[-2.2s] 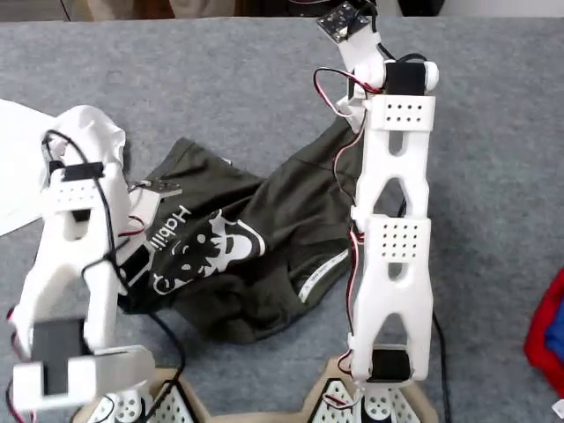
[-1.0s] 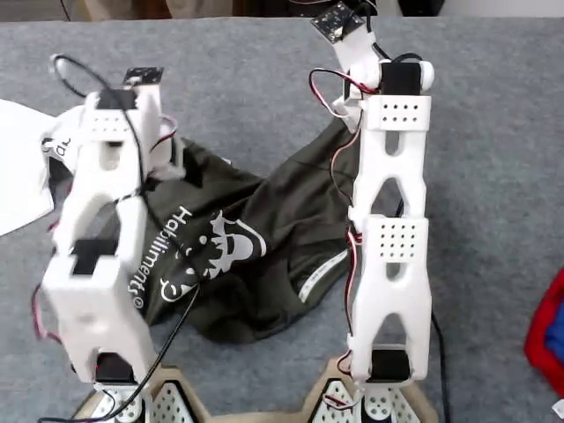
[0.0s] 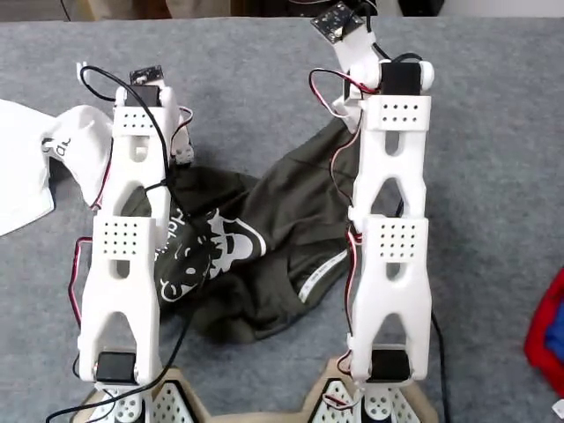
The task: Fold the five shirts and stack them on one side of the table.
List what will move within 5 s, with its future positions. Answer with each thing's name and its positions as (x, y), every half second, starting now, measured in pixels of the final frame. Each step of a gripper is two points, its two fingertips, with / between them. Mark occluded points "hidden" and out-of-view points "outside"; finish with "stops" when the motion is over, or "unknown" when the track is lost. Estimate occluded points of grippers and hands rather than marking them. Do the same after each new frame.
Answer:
dark green printed T-shirt: (248, 241) (245, 224) (260, 169) (284, 152) (315, 227) (325, 249) (330, 216) (302, 221) (272, 229) (247, 223) (246, 214)
left gripper: (167, 181)/(175, 181) (164, 116)/(173, 115) (121, 58)/(129, 54) (8, 64)/(18, 60) (1, 199)/(10, 194) (0, 250)/(5, 240) (0, 250)/(2, 239) (0, 256)/(2, 248) (1, 221)/(8, 216) (32, 163)/(41, 160) (81, 114)/(90, 112)
right gripper: (357, 130)/(365, 127) (360, 123)/(368, 119) (380, 23)/(392, 20) (469, 39)/(490, 37) (547, 130)/(551, 116) (562, 216)/(562, 199) outside (514, 78)/(535, 76) (468, 89)/(485, 86) (392, 71)/(404, 68) (346, 54)/(356, 51)

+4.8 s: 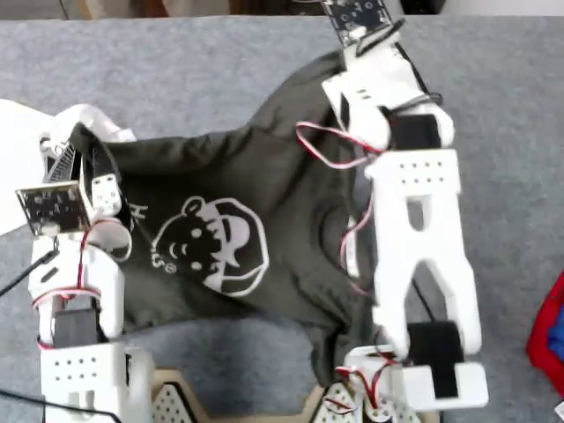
dark green printed T-shirt: (245, 220) (248, 206) (251, 187) (253, 186) (259, 197) (266, 211) (268, 224) (268, 238) (267, 247) stops
left gripper: (75, 132)/(84, 130) (90, 86)/(99, 83) (119, 84)/(128, 82) (131, 93)/(140, 92) (135, 132)/(144, 130) (139, 178)/(147, 177) (137, 217)/(147, 216) (135, 254)/(145, 254) (130, 279)/(150, 278) (120, 285)/(166, 283) (120, 227)/(167, 223)
right gripper: (348, 62)/(358, 58) (343, 43)/(353, 39) (343, 20)/(353, 17) (342, 29)/(352, 25) (345, 49)/(354, 46) (348, 71)/(358, 68) (360, 141)/(369, 137) (373, 223)/(382, 219) (378, 277)/(393, 271) (370, 293)/(401, 280) (366, 234)/(401, 222)

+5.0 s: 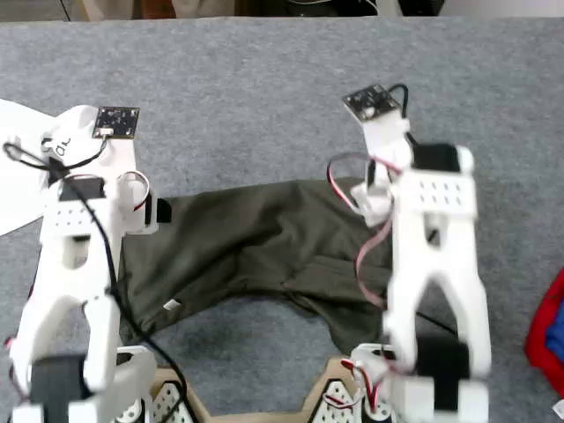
dark green printed T-shirt: (263, 249) (263, 249) (262, 249) (261, 249) (259, 248) (257, 247) (257, 247) (258, 246) (263, 242) (269, 232) (271, 228)
left gripper: (120, 227)/(167, 223) (126, 224)/(172, 220) (126, 222)/(169, 219) (118, 216)/(159, 212) (113, 211)/(145, 206) (113, 209)/(132, 204) (120, 210)/(131, 207) (122, 206)/(130, 204) (127, 192)/(135, 191) (134, 168)/(142, 167) (137, 161)/(146, 160)
right gripper: (366, 234)/(401, 222) (356, 212)/(392, 207) (350, 203)/(382, 203) (355, 200)/(372, 200) (359, 198)/(368, 198) (359, 198)/(368, 198) (359, 198)/(368, 198) (362, 198)/(370, 198) (372, 188)/(380, 188) (384, 175)/(400, 176) (375, 176)/(403, 177)

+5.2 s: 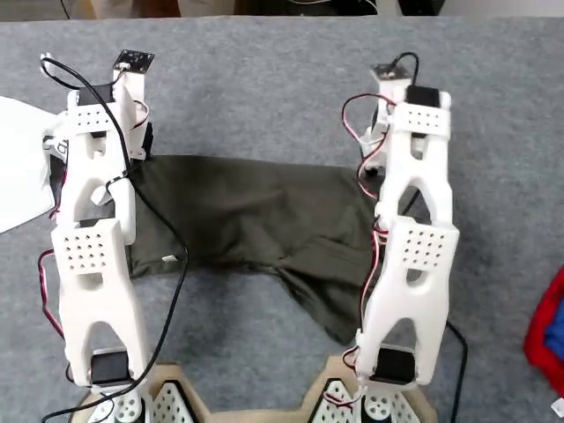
dark green printed T-shirt: (271, 228) (271, 228) (272, 225) (275, 211) (277, 190) (278, 178) stops
left gripper: (137, 163)/(146, 162) (137, 165)/(146, 164) (137, 162)/(146, 161) (136, 153)/(144, 152) (137, 140)/(147, 139) (138, 131)/(158, 129) (135, 143)/(170, 139) (133, 175)/(170, 172) (132, 207)/(171, 205) (132, 221)/(167, 219) (135, 208)/(156, 206)
right gripper: (367, 180)/(399, 180) (357, 183)/(381, 182) (367, 175)/(377, 175) (378, 155)/(387, 155) (378, 134)/(388, 134) (368, 128)/(388, 125) (360, 139)/(392, 131) (362, 146)/(394, 136) (365, 153)/(395, 140) (364, 160)/(394, 145) (357, 166)/(387, 149)

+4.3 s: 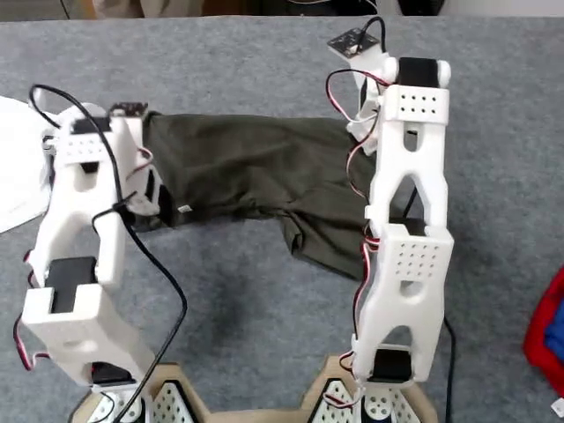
left gripper: (130, 226)/(171, 225) (134, 213)/(161, 211) (138, 200)/(150, 198) (135, 207)/(154, 205) (131, 220)/(162, 217) (131, 224)/(162, 221) (134, 224)/(156, 221) (137, 223)/(151, 220) (140, 221)/(150, 218) stops
right gripper: (367, 157)/(397, 143) (359, 164)/(390, 148) (352, 170)/(383, 152) (348, 176)/(379, 158) (345, 181)/(376, 163) (339, 186)/(370, 169) (332, 191)/(363, 175) (325, 196)/(356, 180) (320, 200)/(350, 185) (307, 209)/(336, 195) (308, 219)/(327, 210)

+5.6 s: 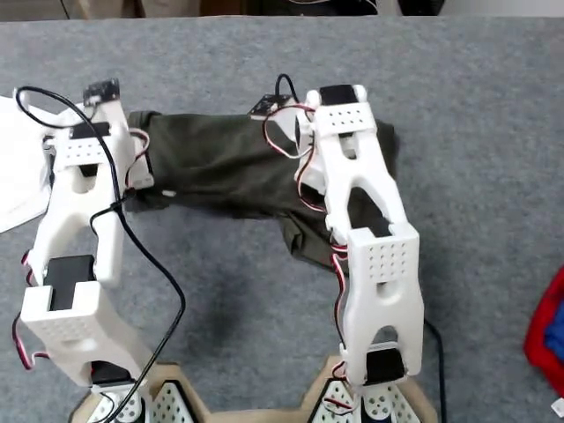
left gripper: (137, 197)/(146, 194) (131, 139)/(140, 136) (145, 123)/(154, 120) (171, 135)/(181, 133) (197, 147)/(209, 146) (186, 149)/(212, 149) (193, 163)/(206, 163) (183, 158)/(192, 158) (154, 117)/(162, 115) (151, 72)/(159, 69) (132, 136)/(141, 134)
right gripper: (317, 208)/(326, 204) (318, 197)/(327, 192) (318, 194)/(327, 189) (317, 196)/(326, 192) (316, 199)/(325, 194) (316, 199)/(325, 195) (316, 199)/(325, 195) (316, 198)/(325, 194) (315, 190)/(323, 186) (311, 181)/(320, 177) (313, 187)/(322, 182)

